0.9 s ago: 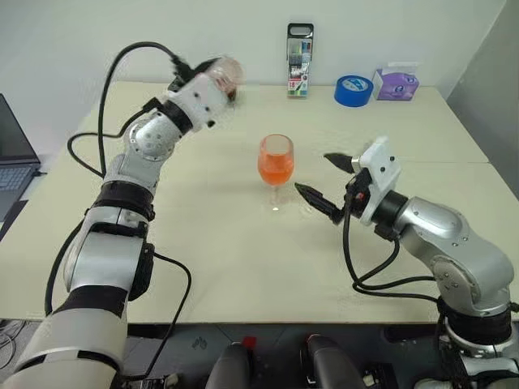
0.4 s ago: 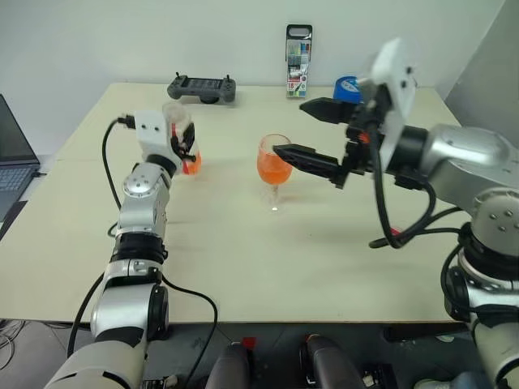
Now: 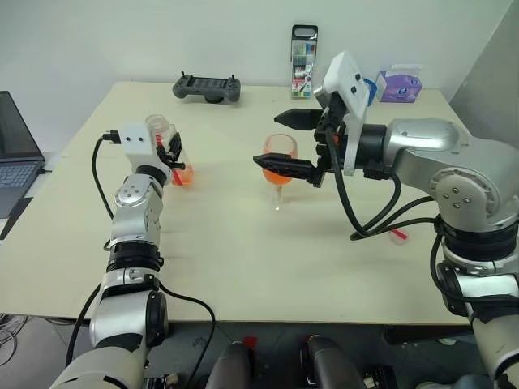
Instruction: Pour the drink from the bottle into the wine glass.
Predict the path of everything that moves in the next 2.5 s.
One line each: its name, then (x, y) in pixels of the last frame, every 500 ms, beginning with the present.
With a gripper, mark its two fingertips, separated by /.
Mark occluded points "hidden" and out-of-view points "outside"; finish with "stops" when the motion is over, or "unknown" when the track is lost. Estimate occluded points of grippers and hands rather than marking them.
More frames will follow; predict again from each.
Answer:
clear plastic bottle with orange drink: (170, 152) (176, 160) stops
left gripper: (150, 135)/(178, 133) (152, 144)/(185, 143) (156, 160)/(193, 160) (149, 148)/(186, 150) (142, 92)/(181, 101) (168, 96)/(199, 113)
right gripper: (273, 119)/(252, 158) (278, 119)/(258, 157) (283, 122)/(263, 159) (289, 121)/(270, 159) (309, 120)/(290, 157) (347, 140)/(326, 173)

